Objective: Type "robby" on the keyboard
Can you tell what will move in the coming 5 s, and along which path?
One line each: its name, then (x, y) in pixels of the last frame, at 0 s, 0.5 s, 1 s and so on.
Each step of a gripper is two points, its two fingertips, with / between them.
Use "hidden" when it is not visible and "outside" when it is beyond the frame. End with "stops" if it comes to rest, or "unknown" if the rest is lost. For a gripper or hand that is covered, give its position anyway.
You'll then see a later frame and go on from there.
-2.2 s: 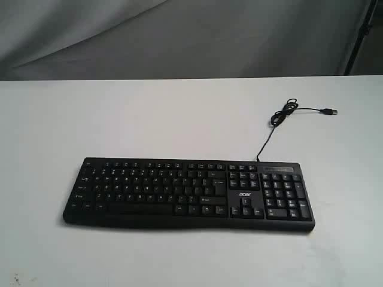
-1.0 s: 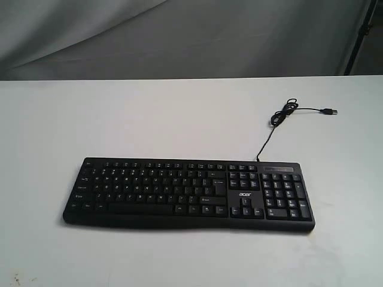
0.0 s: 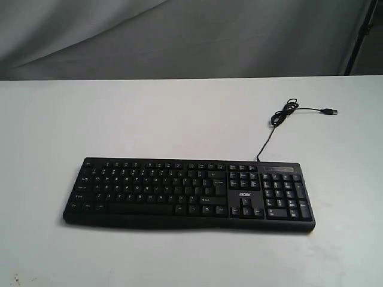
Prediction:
robot's right gripper: outside outside (297, 4)/(297, 4) (179, 80)/(179, 80) (127, 95)/(127, 95) (132, 162)/(132, 162) (117, 163)/(117, 163) (117, 170)/(117, 170) (120, 173)/(120, 173) (119, 176)/(119, 176) (119, 173)/(119, 173)

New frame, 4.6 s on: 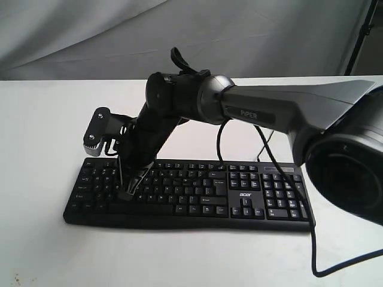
robot's right gripper: (120, 176)/(120, 176) (119, 173)/(119, 173) (123, 176)/(123, 176) (123, 176)/(123, 176) (123, 177)/(123, 177) (124, 161)/(124, 161) (151, 170)/(151, 170) (170, 171)/(170, 171) (168, 172)/(168, 172) (169, 173)/(169, 173) (171, 173)/(171, 173)

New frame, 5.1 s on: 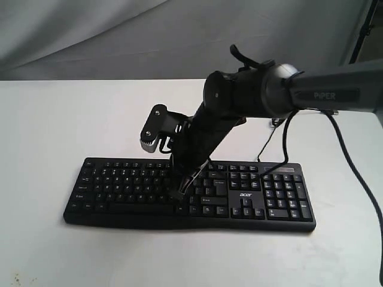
robot's right gripper: (172, 174)/(172, 174) (172, 177)/(172, 177) (171, 171)/(171, 171) (150, 174)/(150, 174) (131, 191)/(131, 191) (130, 190)/(130, 190) (130, 190)/(130, 190) (133, 188)/(133, 188) (134, 189)/(134, 189) stops

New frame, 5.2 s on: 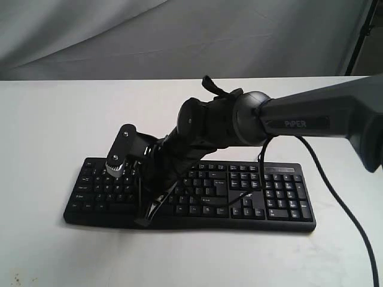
robot's right gripper: (136, 193)/(136, 193) (136, 195)/(136, 195) (133, 186)/(133, 186) (136, 192)/(136, 192) (137, 195)/(137, 195) (144, 176)/(144, 176) (142, 172)/(142, 172) (143, 176)/(143, 176) stops

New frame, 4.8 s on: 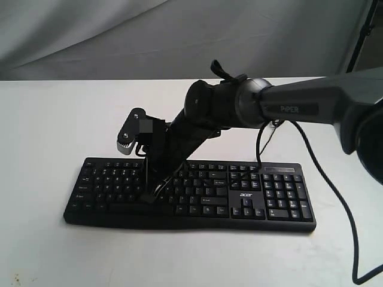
robot's right gripper: (143, 178)/(143, 178) (142, 173)/(142, 173) (140, 153)/(140, 153) (164, 94)/(164, 94) (224, 41)/(224, 41) (306, 16)/(306, 16) (360, 12)/(360, 12) outside outside outside outside

